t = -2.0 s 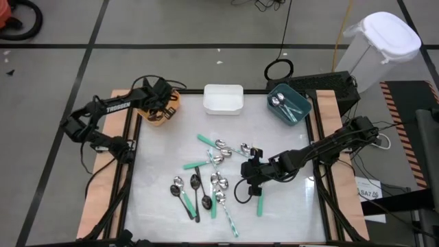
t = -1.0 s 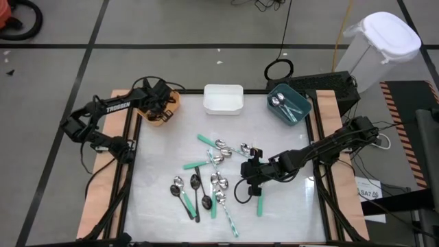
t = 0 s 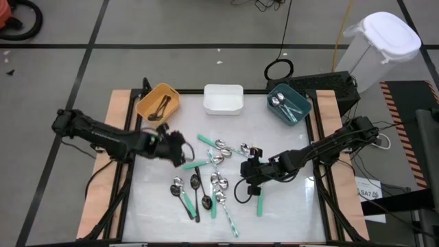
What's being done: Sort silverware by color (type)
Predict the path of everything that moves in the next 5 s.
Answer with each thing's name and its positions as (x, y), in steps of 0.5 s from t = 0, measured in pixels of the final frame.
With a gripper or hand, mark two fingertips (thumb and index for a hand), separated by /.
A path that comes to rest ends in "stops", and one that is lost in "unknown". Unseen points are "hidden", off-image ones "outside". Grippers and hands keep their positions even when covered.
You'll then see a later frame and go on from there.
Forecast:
robot's left gripper: (183, 139)/(184, 142) (186, 159)/(187, 162) (187, 165)/(188, 169) (191, 165)/(192, 168) (199, 170)/(199, 173) (208, 164)/(208, 168) (206, 156)/(206, 159) (208, 156)/(208, 159) (207, 163)/(207, 166) (206, 169)/(205, 172) (205, 170)/(205, 174)
robot's right gripper: (240, 175)/(241, 169) (243, 172)/(244, 166) (242, 166)/(244, 160) (249, 165)/(251, 159) (247, 166)/(248, 160) (252, 164)/(252, 158) (239, 168)/(239, 161) (234, 185)/(234, 178) (235, 198)/(237, 191) (229, 214)/(231, 207) (225, 217)/(227, 211)

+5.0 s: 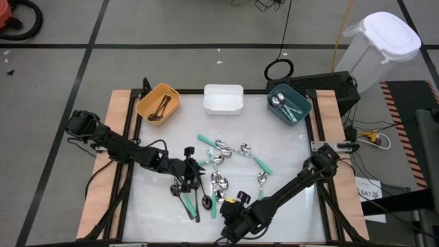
spoon with green-and-white patterned handle: (226, 212) (226, 212) (227, 213) (233, 191) (246, 148) (252, 125) (257, 119) (270, 98) hidden hidden (289, 106)
robot's left gripper: (205, 170)/(205, 174) (205, 170)/(205, 174) (205, 170)/(205, 173) (206, 170)/(206, 173) (207, 163)/(207, 166) (209, 152)/(209, 155) stops
robot's right gripper: (225, 217)/(227, 211) (225, 214)/(227, 208) (230, 205)/(230, 204) (235, 183)/(235, 182) (243, 141)/(243, 140) (250, 121)/(251, 120) (255, 116)/(255, 115) (267, 102)/(268, 101) (282, 101)/(282, 100) (285, 97)/(285, 96) (283, 100)/(283, 100)

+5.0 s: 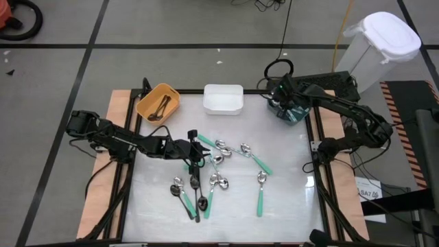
robot's left gripper: (210, 150)/(211, 153) (210, 150)/(211, 153) (210, 150)/(211, 153) (210, 150)/(210, 153) (210, 150)/(210, 153) (204, 154)/(205, 157) (202, 159)/(203, 162) (203, 164)/(205, 169) (203, 173)/(206, 183) (217, 182)/(220, 193) (223, 184)/(224, 195)
robot's right gripper: (283, 100)/(283, 100) (284, 104)/(285, 103) (281, 104)/(282, 102) (282, 103)/(283, 100) (267, 131)/(269, 128) (245, 160)/(245, 156) (240, 172)/(241, 168) (239, 179)/(239, 176) (237, 184)/(237, 180) (239, 181)/(240, 177) (256, 173)/(257, 169)

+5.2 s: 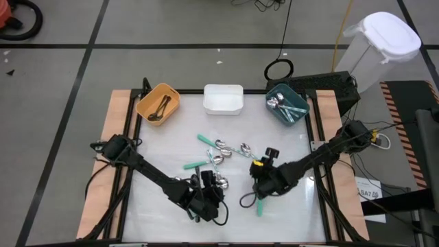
spoon with mint green handle: (257, 159) (257, 159) (256, 159) (256, 160) (254, 154) (255, 142) (253, 132) (250, 123) (247, 115) (239, 112) (230, 106)
robot's left gripper: (223, 184)/(224, 195) (223, 184)/(224, 196) (223, 183)/(225, 194) (224, 184)/(226, 195) (226, 183)/(228, 194) (225, 176)/(228, 187) (210, 153)/(213, 163) (207, 152)/(211, 163) (209, 151)/(212, 162) stops
robot's right gripper: (255, 166)/(257, 161) (254, 160)/(256, 153) (255, 160)/(256, 157) (256, 158)/(257, 156) (253, 154)/(253, 152) (248, 141)/(249, 139) (254, 132)/(255, 131) (253, 121)/(254, 119) (242, 114)/(243, 112) (233, 113)/(234, 111) (225, 102)/(226, 100)

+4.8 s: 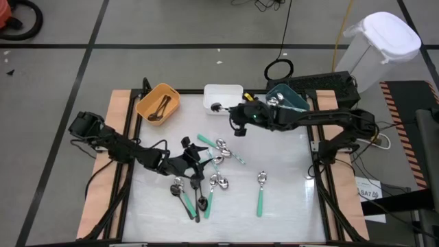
spoon with mint green handle: (234, 110) (225, 98) (226, 98) (225, 96) (227, 96) (224, 97) (224, 99) (223, 101) stops
robot's right gripper: (229, 109)/(229, 107) (220, 99)/(220, 97) (221, 98)/(221, 96) (219, 96)/(219, 94) (223, 96)/(223, 94) (218, 96)/(218, 94) (220, 98)/(220, 97) (221, 100)/(222, 97) (222, 99)/(223, 94) (223, 114)/(224, 108) (233, 150)/(233, 144)

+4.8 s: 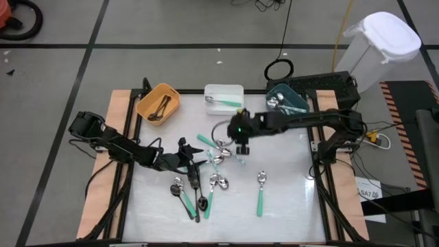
spoon with mint green handle: (223, 102) (223, 102) (223, 102) (223, 102) (223, 102) (223, 102) (225, 100) (228, 99) (228, 96) (231, 97) (235, 98)
human hand: outside outside outside (243, 237)/(239, 224) (242, 235)/(238, 221) (243, 235)/(239, 222) (246, 237)/(242, 226) (248, 240)/(245, 229) (248, 240)/(244, 229) (251, 243)/(248, 231) (253, 245)/(252, 233)
robot's right gripper: (232, 137)/(232, 131) (228, 136)/(229, 130) (220, 99)/(220, 94) (220, 104)/(220, 100) (221, 104)/(221, 98) (222, 102)/(222, 100) (223, 100)/(223, 98) (227, 100)/(227, 99) (227, 96)/(227, 95) (231, 99)/(231, 97) (236, 100)/(236, 99)

